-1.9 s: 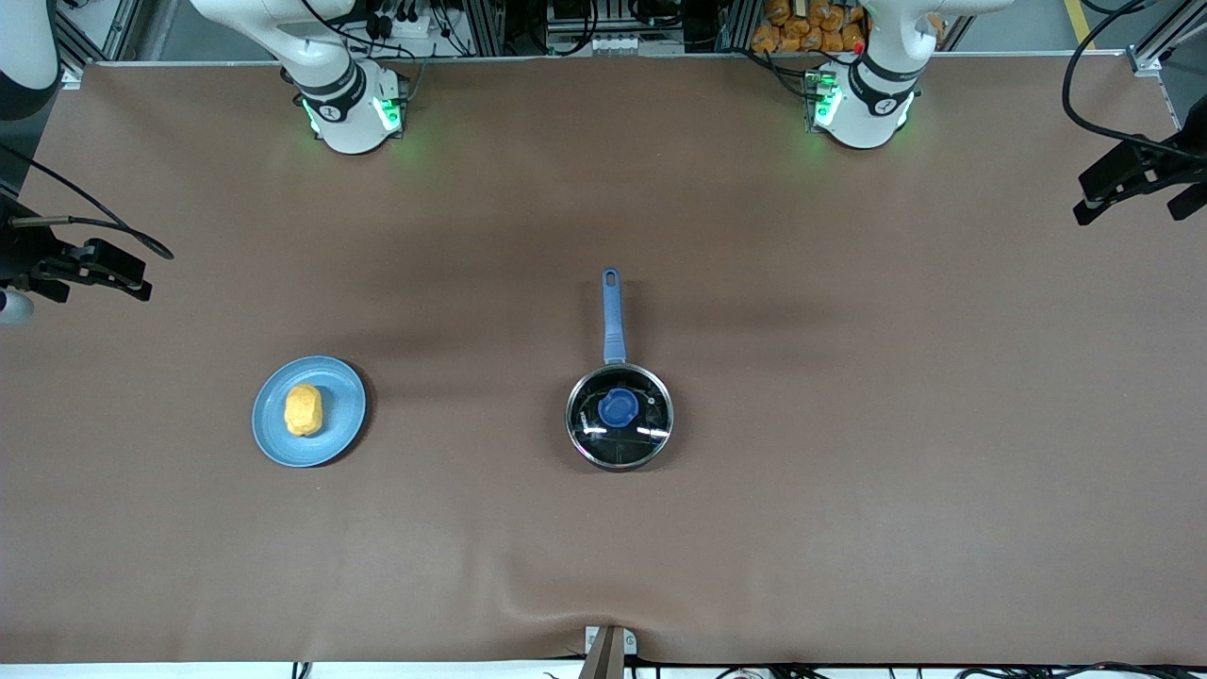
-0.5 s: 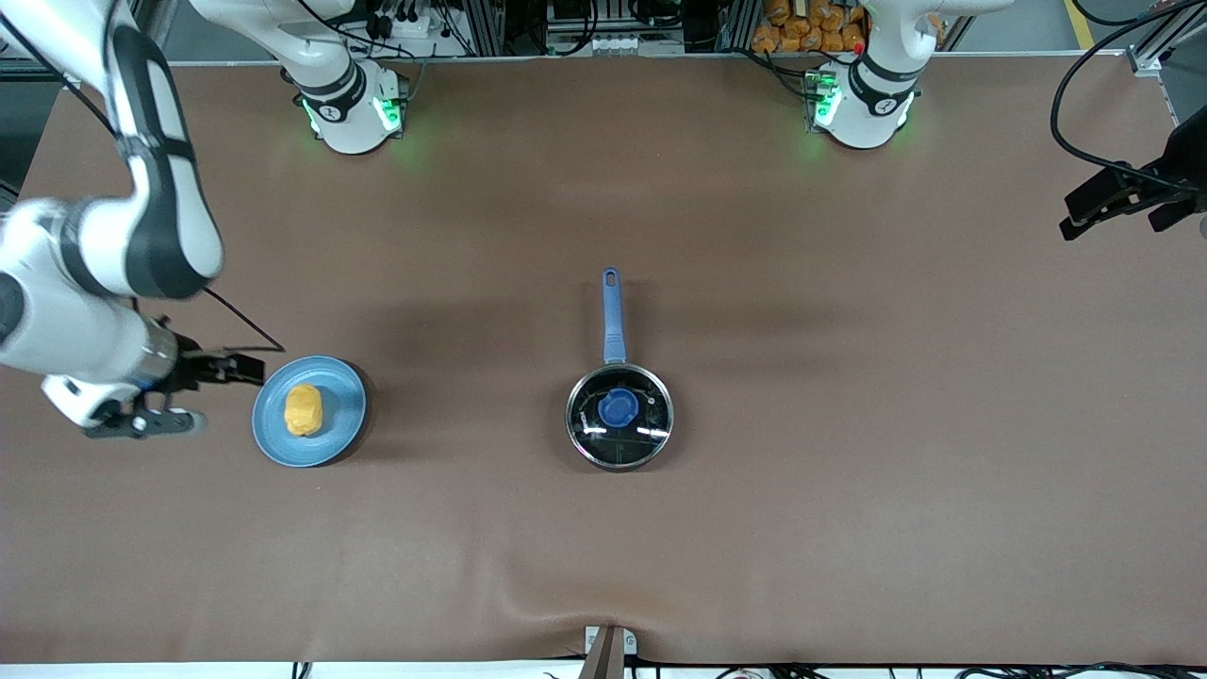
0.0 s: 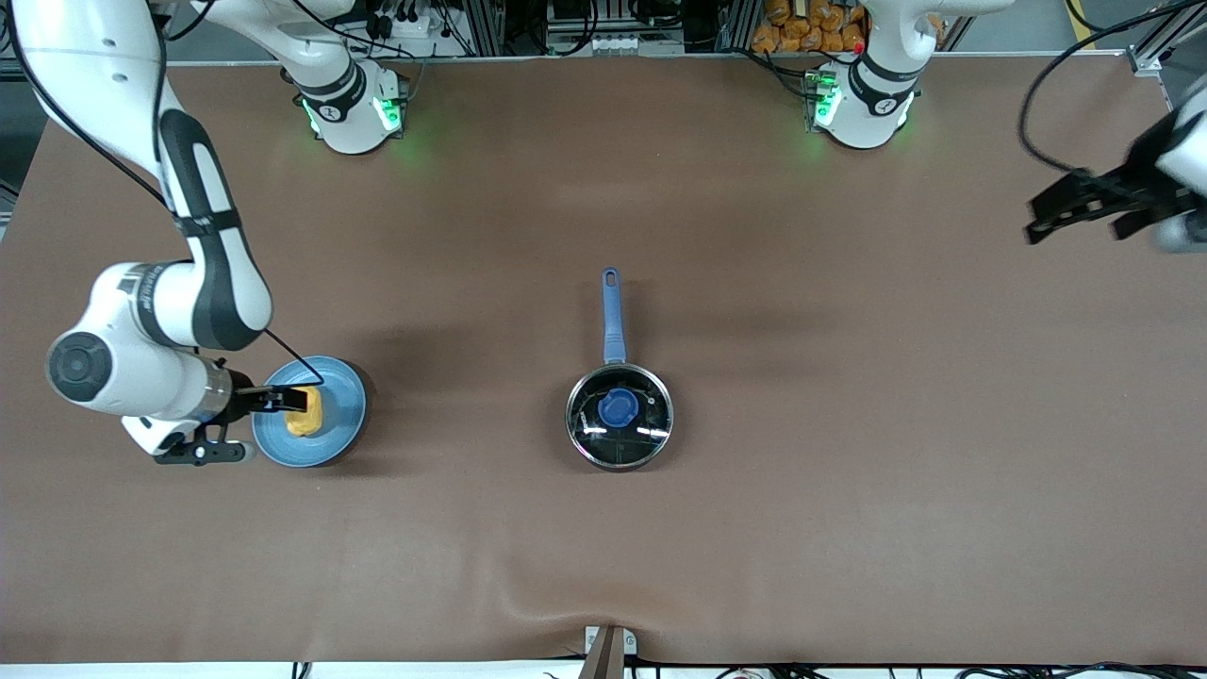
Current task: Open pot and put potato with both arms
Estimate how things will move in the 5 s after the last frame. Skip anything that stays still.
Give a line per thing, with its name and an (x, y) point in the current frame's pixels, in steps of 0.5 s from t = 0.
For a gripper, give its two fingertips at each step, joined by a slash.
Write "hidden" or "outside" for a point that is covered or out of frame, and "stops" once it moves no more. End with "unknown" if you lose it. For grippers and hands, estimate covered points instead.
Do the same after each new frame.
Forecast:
yellow potato: (304, 409) (304, 409) (304, 409) (305, 413) (311, 413) (356, 403) (424, 399) (445, 406) (460, 416) (482, 426) (505, 424)
glass lid with blue knob: (619, 415) (619, 415) (619, 415) (619, 415) (619, 415) (619, 415) (619, 415) (622, 417) (627, 421) (658, 419) (760, 394)
robot's left gripper: (1032, 238)/(1112, 232) (853, 306)/(922, 297) (722, 346)/(785, 335) (654, 376)/(711, 364) (621, 395)/(675, 382) (603, 399)/(656, 388) (598, 407)/(651, 397) (595, 411)/(648, 402) (601, 417)/(634, 409) (621, 427)/(655, 416) (736, 397)/(774, 384)
robot's right gripper: (248, 408)/(301, 405) (278, 415)/(327, 413) (286, 418)/(334, 416) (292, 422)/(322, 418) (292, 425)/(323, 420) (346, 414)/(378, 410) (410, 414)/(445, 411) (432, 418)/(467, 416) (448, 435)/(484, 431) (462, 442)/(498, 439) (508, 438)/(544, 435)

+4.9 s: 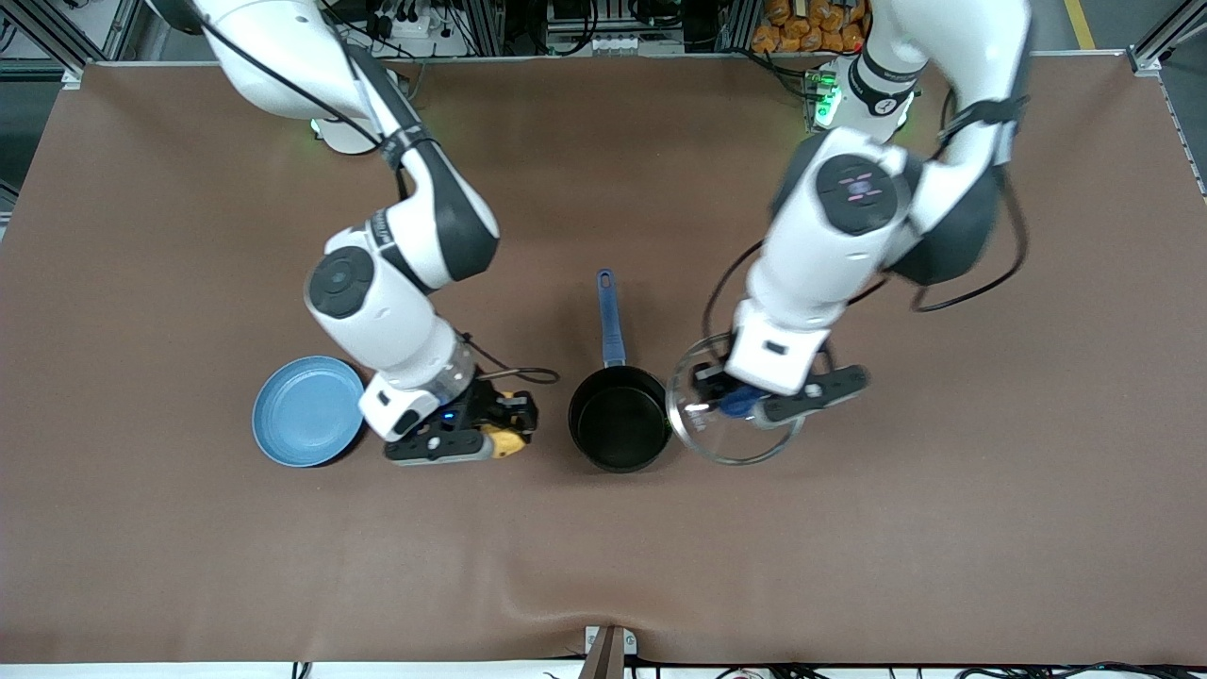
yellow potato: (505, 424) hidden hidden hidden (626, 422) (629, 432) stops
glass lid with blue knob: (736, 398) (856, 380) (937, 375) (924, 397) (914, 409) (900, 416) stops
robot's left gripper: (710, 405)/(747, 391) (848, 364)/(886, 356) (930, 376)/(965, 371) (906, 401)/(938, 396) (898, 409)/(931, 404) (897, 412)/(935, 407) (932, 403)/(989, 396) (1006, 352)/(1074, 344) (1008, 343)/(1079, 337) (1034, 333)/(1108, 327) (1071, 316)/(1151, 314)
robot's right gripper: (492, 441)/(528, 438) (571, 421)/(605, 416) (594, 430)/(627, 423) (606, 431)/(637, 424) (613, 429)/(644, 423) (610, 437)/(646, 430) (608, 439)/(650, 431) (541, 424)/(592, 421) (392, 412)/(457, 416) (244, 384)/(311, 390) (180, 329)/(249, 332)

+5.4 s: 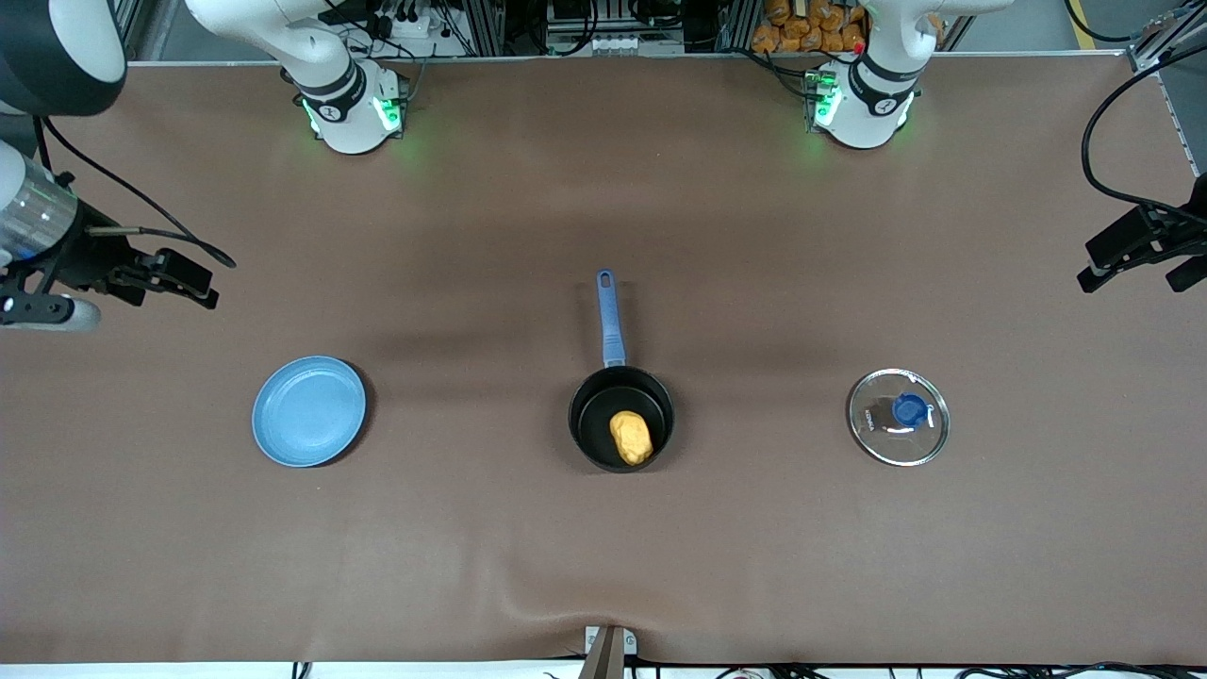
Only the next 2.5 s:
robot's left gripper: (1085, 287)/(1167, 285) (1082, 289)/(1164, 287) (1081, 289)/(1163, 287) (1085, 286)/(1168, 284) (1098, 264)/(1184, 263) (1105, 263)/(1190, 260)
robot's right gripper: (146, 300)/(213, 303) (141, 292)/(209, 295) (141, 294)/(211, 296) (136, 294)/(206, 296) (124, 291)/(194, 294) (123, 287)/(194, 290)

